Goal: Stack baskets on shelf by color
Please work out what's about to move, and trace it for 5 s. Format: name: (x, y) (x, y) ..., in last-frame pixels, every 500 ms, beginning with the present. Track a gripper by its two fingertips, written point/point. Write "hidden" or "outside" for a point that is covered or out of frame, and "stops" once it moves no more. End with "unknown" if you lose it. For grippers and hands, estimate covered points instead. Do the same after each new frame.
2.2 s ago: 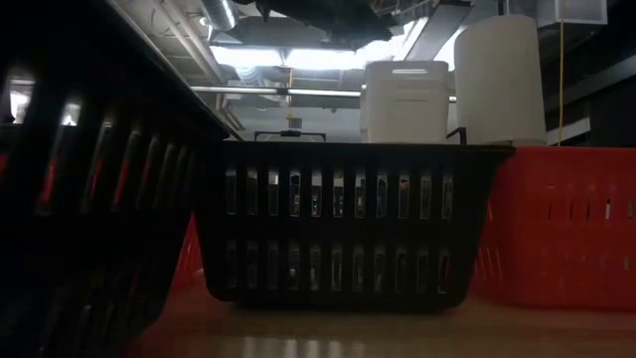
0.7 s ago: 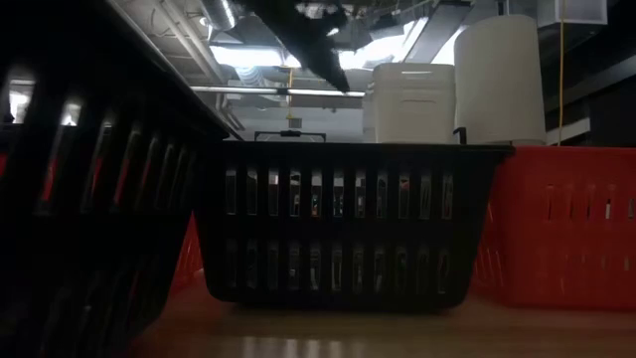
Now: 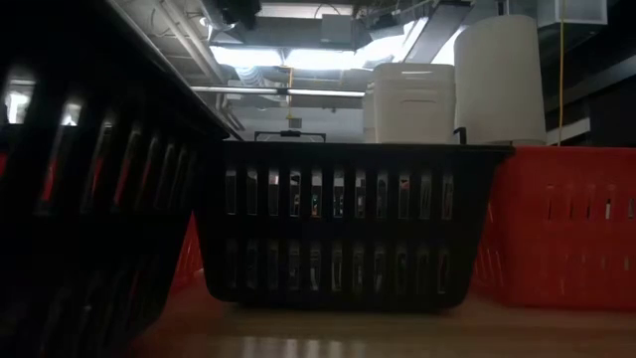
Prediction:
red slotted basket: (568, 227) (568, 227) (568, 227) (568, 227) (564, 225) (543, 181) (478, 97) (368, 45) (326, 48) (331, 87) (333, 119)
left gripper: (246, 29)/(253, 22) (134, 85)/(159, 80) outside outside outside outside (39, 144)/(79, 144) (36, 130)/(79, 130) (35, 124)/(79, 124) stops
right gripper: outside outside outside outside (616, 226)/(619, 211) (580, 237)/(574, 225) (487, 133)/(492, 126) (364, 69)/(368, 65) (317, 64)/(322, 61) (323, 100)/(327, 97) (325, 125)/(334, 119)

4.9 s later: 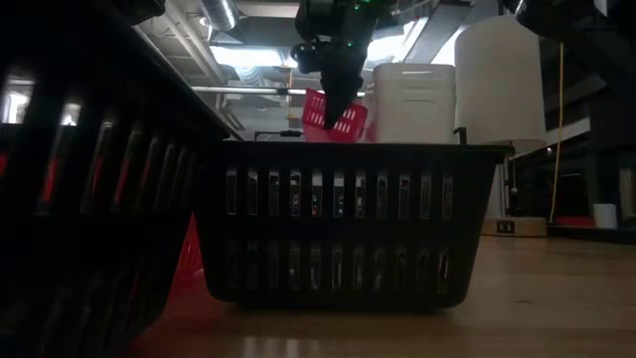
black slotted basket: (340, 225) (340, 225) (340, 225) (340, 225) (340, 225) (340, 225) (340, 225) (449, 226) stops
red slotted basket: (104, 219) (104, 219) (104, 219) (104, 219) (104, 219) (104, 219) (104, 219) (149, 217) stops
left gripper: (35, 124)/(79, 124) (35, 124)/(79, 124) (34, 122)/(78, 122) (30, 116)/(75, 116) outside outside (20, 154)/(55, 154) (114, 149)/(139, 149) (65, 129)/(89, 129) outside outside
right gripper: (327, 129)/(331, 125) (319, 107)/(346, 92) (315, 97)/(356, 78) (318, 107)/(361, 94) (398, 84)/(452, 70) (404, 71)/(495, 50) (388, 61)/(488, 47) (372, 60)/(487, 46) (387, 68)/(481, 45) (391, 70)/(480, 44) outside

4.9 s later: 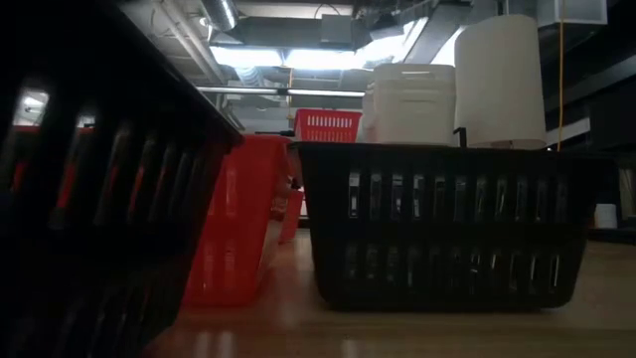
black slotted basket: (449, 226) (449, 226) (456, 225) (465, 225) (465, 225) (465, 225) (475, 192) (490, 136) hidden (241, 38) (252, 61)
black slotted basket: (89, 189) (87, 204) (98, 222) (119, 216) (123, 216) stops
red slotted basket: (149, 217) (151, 217) (178, 216) (216, 216) (221, 217) stops
right gripper: outside (273, 126)/(292, 119) (201, 260)/(225, 246) (281, 206)/(295, 190) (398, 87)/(412, 80) (469, 138)/(509, 104) (508, 184)/(551, 145) (546, 152)/(565, 137) outside (250, 55)/(255, 53) (258, 80)/(263, 78)

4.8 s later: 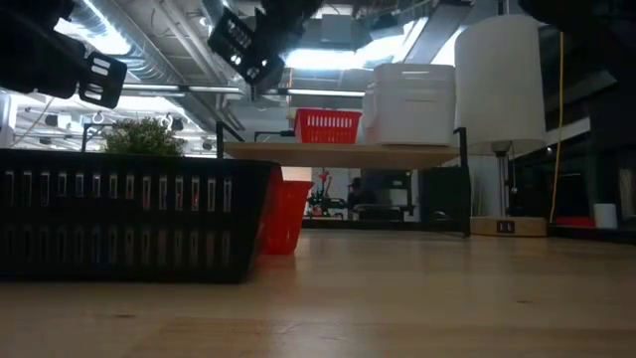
black slotted basket: (246, 52) (261, 76) (266, 85) (273, 93) (270, 113) (266, 125) stops
red slotted basket: (223, 217) (223, 217) (223, 217) (223, 217) (223, 217) (223, 217) (223, 217) (223, 217) (223, 217) (231, 217) (244, 217)
right gripper: (253, 72)/(258, 70) (264, 91)/(269, 89) (268, 99)/(273, 97) (274, 104)/(279, 102) (266, 93)/(300, 85) (284, 80)/(331, 69) (325, 59)/(356, 52) (330, 39)/(363, 33) (339, 20)/(375, 15) outside outside

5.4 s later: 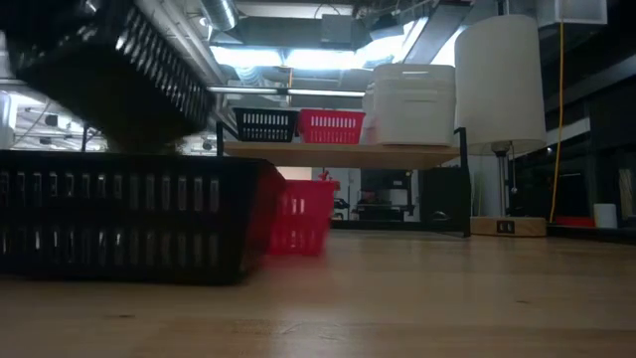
black slotted basket: (111, 68) (200, 24) (257, 54) (269, 96) (267, 102) (265, 108) (264, 115) (263, 122) stops
left gripper: (42, 45)/(48, 42) outside (241, 54)/(246, 52) (262, 93)/(266, 91) (259, 80)/(262, 77) (255, 67)/(259, 63) (254, 93)/(258, 90) (233, 89)/(238, 87) (162, 70)/(177, 70) (58, 101)/(90, 107) (46, 144)/(81, 139)
right gripper: outside (496, 127)/(505, 119) (542, 202)/(552, 198) (577, 256)/(589, 257) (590, 259)/(603, 261) (604, 262)/(617, 265) (613, 263)/(627, 268) (619, 265)/(634, 270) (619, 265)/(634, 270) outside outside

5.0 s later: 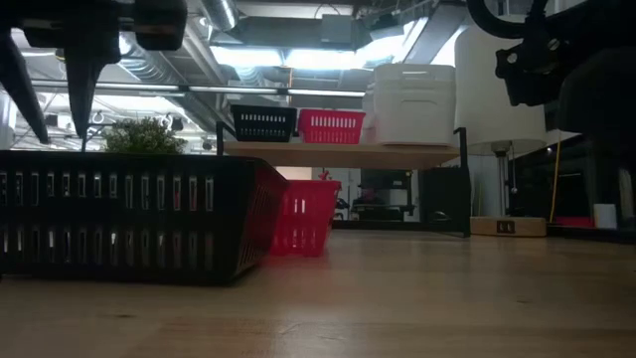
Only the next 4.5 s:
black slotted basket: (127, 218) (125, 218) (120, 217) (121, 159) (124, 15) hidden (259, 82) (257, 100) (259, 107) (259, 107)
left gripper: (46, 144)/(81, 139) (27, 184)/(60, 183) (11, 205)/(34, 205) (0, 207)/(8, 207) outside outside (269, 75)/(273, 72) (266, 95)/(270, 91) (265, 93)/(269, 88) (261, 78)/(265, 73)

